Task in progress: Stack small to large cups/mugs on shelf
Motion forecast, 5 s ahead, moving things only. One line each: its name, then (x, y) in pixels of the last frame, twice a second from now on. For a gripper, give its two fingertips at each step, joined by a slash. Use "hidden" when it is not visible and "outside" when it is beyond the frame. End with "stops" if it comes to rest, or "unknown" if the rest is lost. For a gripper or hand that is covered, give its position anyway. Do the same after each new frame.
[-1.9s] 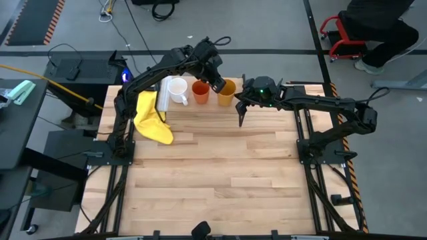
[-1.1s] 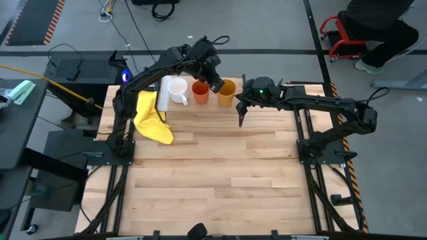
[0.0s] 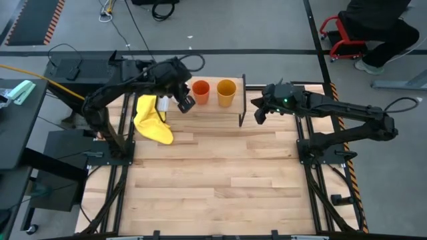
robot's left gripper: (188, 87)/(190, 90) (189, 99)/(191, 102) (189, 117)/(191, 120) (194, 129)/(195, 132) (198, 131)/(199, 134) (201, 150)/(202, 153) (184, 139)/(185, 143) (179, 141)/(179, 145) (175, 142)/(175, 146) (169, 140)/(169, 143) (160, 136)/(159, 139)
robot's right gripper: (251, 102)/(251, 101) (253, 115)/(253, 115) (253, 128)/(253, 127) (254, 131)/(254, 130) (255, 136)/(255, 135) (254, 142)/(254, 141) (254, 143)/(254, 142) (269, 139)/(268, 138) (280, 139)/(280, 138) (285, 139)/(285, 138) (292, 136)/(291, 135)

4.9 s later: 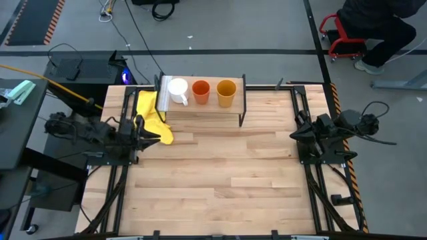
robot's left gripper: (161, 137)/(161, 140) (154, 134)/(153, 137) (153, 134)/(153, 137) (158, 138)/(157, 141) (163, 144)/(162, 146) (165, 147)/(164, 150) stops
robot's right gripper: (290, 137)/(290, 136) (289, 138)/(288, 138) (282, 144)/(282, 143) (281, 149)/(280, 148) (277, 153)/(276, 152) (274, 158)/(274, 158) stops

